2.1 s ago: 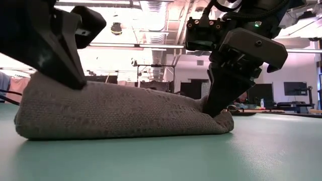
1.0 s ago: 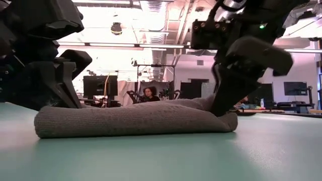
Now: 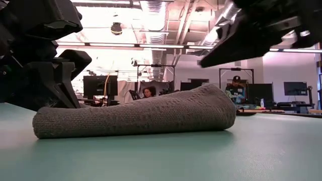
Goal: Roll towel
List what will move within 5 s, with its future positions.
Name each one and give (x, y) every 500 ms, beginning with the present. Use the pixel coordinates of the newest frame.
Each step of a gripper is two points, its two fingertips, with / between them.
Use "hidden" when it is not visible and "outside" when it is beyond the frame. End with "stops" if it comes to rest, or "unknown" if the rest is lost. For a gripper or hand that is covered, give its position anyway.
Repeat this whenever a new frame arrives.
grey towel: (136, 115) (135, 117) (134, 120) (154, 120) (162, 119) (160, 117) (161, 117) (165, 117) stops
robot's left gripper: (73, 128)/(73, 128) (72, 129)/(72, 129) (67, 134)/(67, 134) (87, 131)/(87, 131) (94, 132)/(94, 132) (93, 133)/(93, 133) (93, 128)/(93, 128) (123, 65)/(123, 65) (132, 93)/(132, 93) (125, 130)/(125, 130) (122, 135)/(122, 135)
robot's right gripper: (202, 65)/(202, 65) (187, 95)/(187, 95) (191, 142)/(191, 142) (207, 137)/(207, 137) (208, 115)/(208, 115) (202, 105)/(202, 105) (212, 120)/(212, 119) (214, 125)/(215, 125) (214, 126)/(215, 126) (211, 118)/(211, 118) (206, 99)/(206, 99)

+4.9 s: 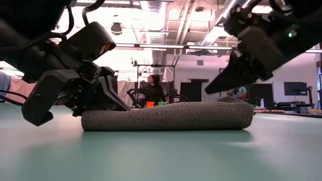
grey towel: (168, 117) (167, 117) (164, 119) (164, 118) stops
robot's left gripper: (122, 134)/(122, 134) (121, 136)/(121, 136) (102, 148)/(102, 148) (105, 146)/(105, 146) stops
robot's right gripper: (204, 95)/(204, 95) (211, 129)/(211, 128) (224, 144)/(224, 144) (221, 95)/(221, 94) (255, 74)/(227, 66) (250, 138)/(217, 109) (236, 134)/(216, 107) (232, 128)/(216, 101) (245, 128)/(226, 100) (258, 108)/(231, 80) (266, 86)/(229, 57)

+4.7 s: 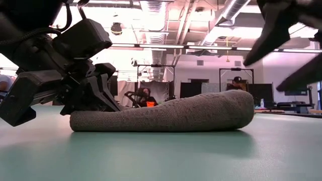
grey towel: (163, 115) (162, 116) (161, 117) (160, 117) (157, 117) (155, 113) (154, 110) (155, 109) (158, 109) (160, 109) (165, 110)
robot's left gripper: (105, 147)/(105, 147) (106, 146)/(106, 146) (106, 146)/(106, 146) (107, 146)/(107, 146) (107, 146)/(107, 146) (105, 147)/(105, 147) (80, 153)/(80, 153) (79, 114)/(79, 114) (101, 28)/(101, 28) (93, 97)/(93, 97) (122, 102)/(122, 102)
robot's right gripper: (274, 99)/(241, 72) (257, 107)/(221, 76) (236, 131)/(214, 101) (233, 137)/(211, 109) (219, 141)/(214, 133) (231, 116)/(228, 116) (222, 115)/(223, 117) (223, 133)/(224, 135) (223, 136)/(224, 138) stops

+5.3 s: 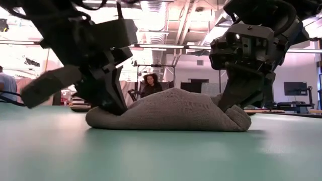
grey towel: (169, 112) (174, 112) (176, 111) (178, 111) (178, 111) (176, 113) (176, 115) (176, 117) (174, 118) (164, 120) (159, 118)
robot's left gripper: (119, 120)/(119, 120) (112, 137)/(112, 137) (111, 139)/(111, 139) (112, 138)/(112, 138) (112, 138)/(112, 138) (113, 132)/(113, 132) (150, 46)/(150, 46) (171, 99)/(171, 99) (152, 133)/(152, 133) (129, 145)/(129, 145) (126, 148)/(126, 148)
robot's right gripper: (224, 138)/(225, 139) (235, 137)/(236, 139) (257, 128)/(257, 131) (259, 56)/(251, 65) (220, 87)/(220, 87) (216, 129)/(216, 128) (221, 139)/(221, 138) (220, 139)/(220, 138) (225, 143)/(224, 142) (232, 144)/(231, 144) (252, 47)/(241, 50)

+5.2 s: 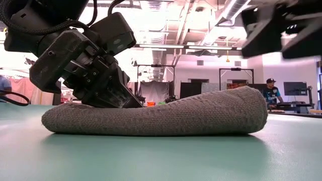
grey towel: (156, 117) (156, 117) (154, 117) (152, 117) (151, 117) (149, 116) (148, 114) (147, 114) (156, 112) (161, 104) (160, 108)
robot's left gripper: (126, 148)/(126, 148) (125, 148)/(125, 148) (125, 149)/(125, 149) (125, 149)/(125, 149) (125, 149)/(125, 149) (132, 134)/(132, 134) (113, 93)/(113, 93) (98, 103)/(98, 103) (99, 127)/(99, 127) (100, 136)/(100, 136) (85, 135)/(85, 135)
robot's right gripper: (283, 57)/(241, 56) (250, 134)/(210, 101) (247, 127)/(214, 94) (241, 136)/(212, 105) (234, 143)/(214, 116) (228, 134)/(222, 125) (234, 138)/(227, 131) (233, 141)/(226, 133) (240, 133)/(233, 127) (233, 105)/(232, 107) (222, 117)/(225, 119)

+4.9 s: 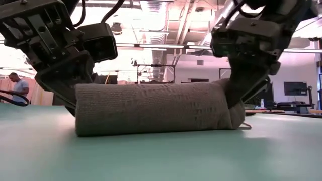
grey towel: (158, 108) (166, 107) (170, 107) (171, 108) (172, 109) (174, 112) (174, 111) (174, 111) (173, 113) (172, 114) (169, 115)
robot's left gripper: (84, 136)/(84, 136) (60, 141)/(60, 141) (102, 77)/(102, 77) (135, 95)/(135, 95) (149, 100)/(149, 100) (141, 118)/(141, 118) (136, 124)/(136, 124) (136, 125)/(136, 125) (137, 125)/(137, 125) (132, 129)/(132, 129) (121, 132)/(121, 132)
robot's right gripper: (225, 115)/(227, 117) (212, 119)/(216, 121) (217, 123)/(221, 124) (216, 123)/(221, 125) (217, 124)/(221, 126) (212, 121)/(217, 124) (221, 107)/(228, 112) (190, 66)/(190, 67) (183, 109)/(183, 109) (192, 133)/(192, 133) (193, 137)/(193, 137)

